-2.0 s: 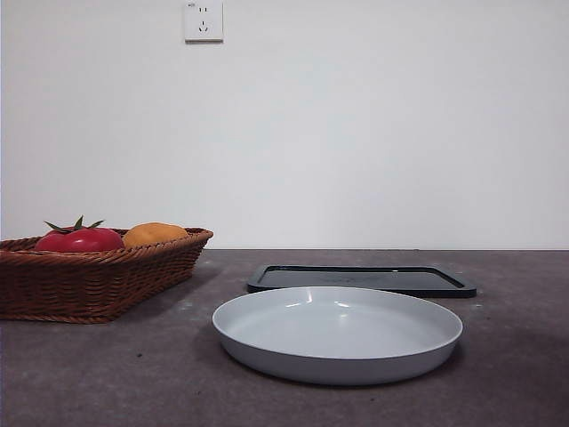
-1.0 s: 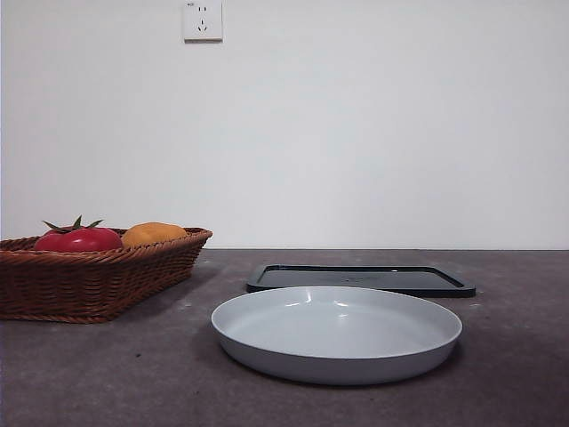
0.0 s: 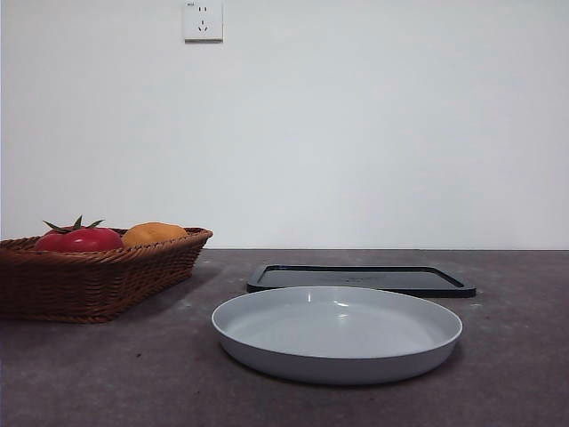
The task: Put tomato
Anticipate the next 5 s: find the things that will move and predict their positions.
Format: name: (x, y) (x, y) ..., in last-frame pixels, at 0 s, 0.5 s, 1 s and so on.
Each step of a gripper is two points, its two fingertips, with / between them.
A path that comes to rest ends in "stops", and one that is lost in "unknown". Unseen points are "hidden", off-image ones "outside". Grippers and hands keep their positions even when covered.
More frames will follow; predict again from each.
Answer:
red tomato: (80, 263) (80, 263) (80, 263) (80, 263) (80, 263) (80, 263) (80, 263) (80, 263) (78, 263) (76, 263) (100, 193)
left gripper: outside outside outside outside (64, 49)/(0, 87) (104, 129)/(30, 160) (118, 204)/(46, 222) (124, 230)/(50, 242) (124, 254)/(46, 261) (120, 263)/(46, 268) (141, 191)/(65, 197)

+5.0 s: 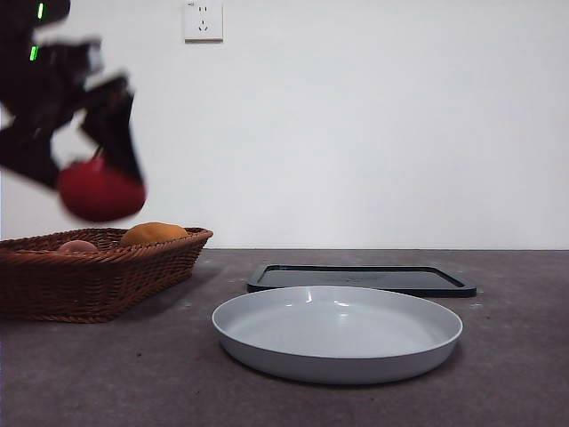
red tomato: (101, 189) (210, 129) (305, 203) (318, 293) (322, 294) stops
left gripper: (142, 187)/(66, 192) (252, 116)/(175, 142) (349, 198)/(269, 203) (363, 298)/(285, 285) (368, 301)/(288, 286) (368, 287)/(279, 280) (250, 85)/(182, 117) (117, 0)/(65, 34) (107, 0)/(57, 2) stops
right gripper: outside outside outside outside outside outside outside (517, 0)/(555, 26) (495, 0)/(535, 49) (415, 38)/(461, 89) (336, 131)/(392, 167)

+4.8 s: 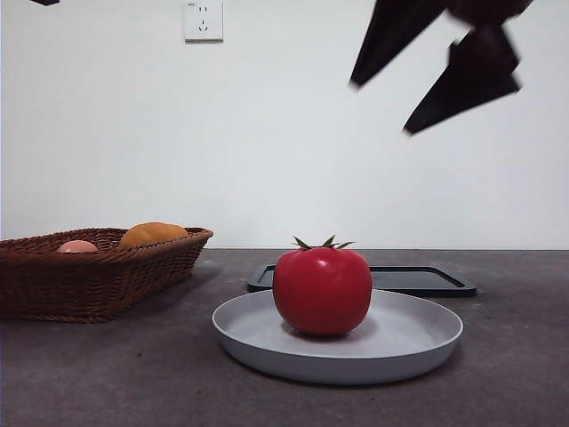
red tomato: (323, 292) (323, 291) (324, 291) (325, 290) (342, 242) (352, 230) (348, 257) stops
right gripper: (352, 86)/(405, 133) (315, 187)/(376, 210) (285, 273)/(354, 275) (285, 289)/(355, 284) (311, 241)/(370, 237) (325, 229)/(378, 226) (321, 236)/(373, 236) (359, 131)/(409, 147) (441, 0)/(484, 31) (520, 0)/(558, 36) (529, 0)/(566, 29)

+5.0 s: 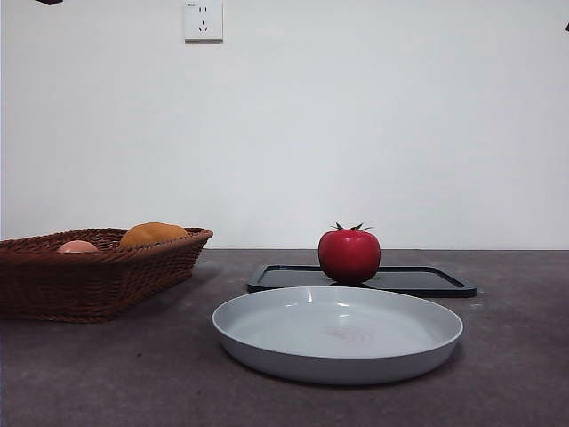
right gripper: (529, 0)/(566, 29) (521, 0)/(555, 10) outside outside outside outside outside outside outside outside outside

